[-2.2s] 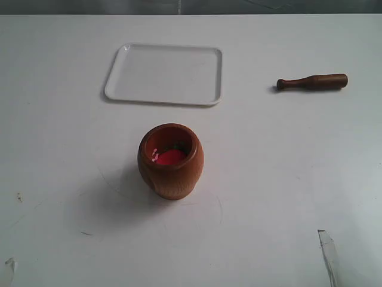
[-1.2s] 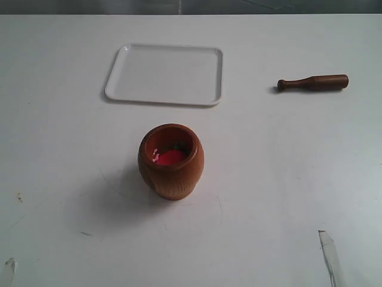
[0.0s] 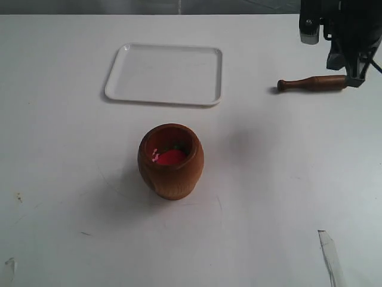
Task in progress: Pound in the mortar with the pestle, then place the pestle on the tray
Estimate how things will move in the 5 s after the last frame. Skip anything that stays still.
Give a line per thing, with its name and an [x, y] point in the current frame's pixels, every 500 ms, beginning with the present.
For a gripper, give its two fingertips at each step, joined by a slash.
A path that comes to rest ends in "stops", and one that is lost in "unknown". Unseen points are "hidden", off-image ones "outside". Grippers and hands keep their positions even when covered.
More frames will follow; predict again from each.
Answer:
brown wooden pestle: [314, 83] [314, 83] [314, 83] [317, 81] [321, 79] [297, 29] hidden hidden hidden [166, 109] [170, 86]
robot's right gripper: [331, 64]/[331, 64] [298, 92]/[300, 78] [293, 89]/[296, 67] [292, 92]/[295, 74] [300, 75]/[303, 66] [279, 9]/[288, 1] outside outside outside [159, 98]/[167, 86] [162, 110]/[171, 99]

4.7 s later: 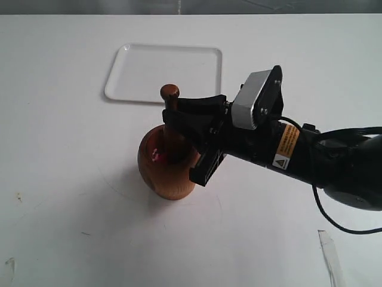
brown wooden pestle: [173, 124] [168, 60] [155, 110] [161, 99] [156, 106] [169, 71] [182, 36] [189, 23] [187, 45] [184, 66] [185, 77]
robot's right gripper: [164, 114]/[173, 104] [159, 43]/[171, 29] [142, 97]/[152, 84] [148, 88]/[159, 74] [143, 91]/[153, 78] [139, 80]/[149, 67] [142, 94]/[152, 83] outside [173, 57]/[176, 48] [164, 60]/[168, 44] [167, 31]/outside

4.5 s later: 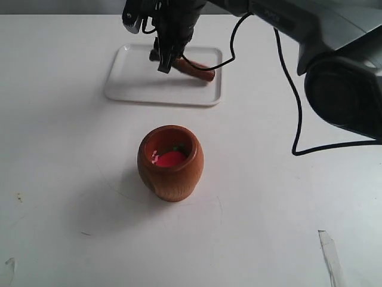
brown wooden pestle: [184, 66] [185, 77] [185, 89] [185, 93] stops
robot's right gripper: [164, 60]/[168, 44] [167, 31]/outside [197, 23]/outside outside outside outside [279, 17]/outside outside outside outside outside

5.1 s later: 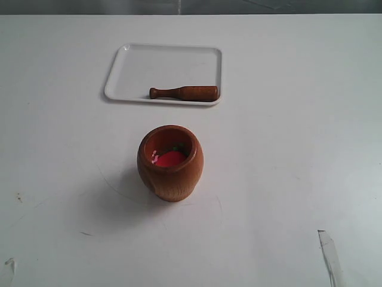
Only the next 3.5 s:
robot's right gripper: outside [377, 114]/[377, 114] [350, 181]/[350, 181] outside outside outside outside outside

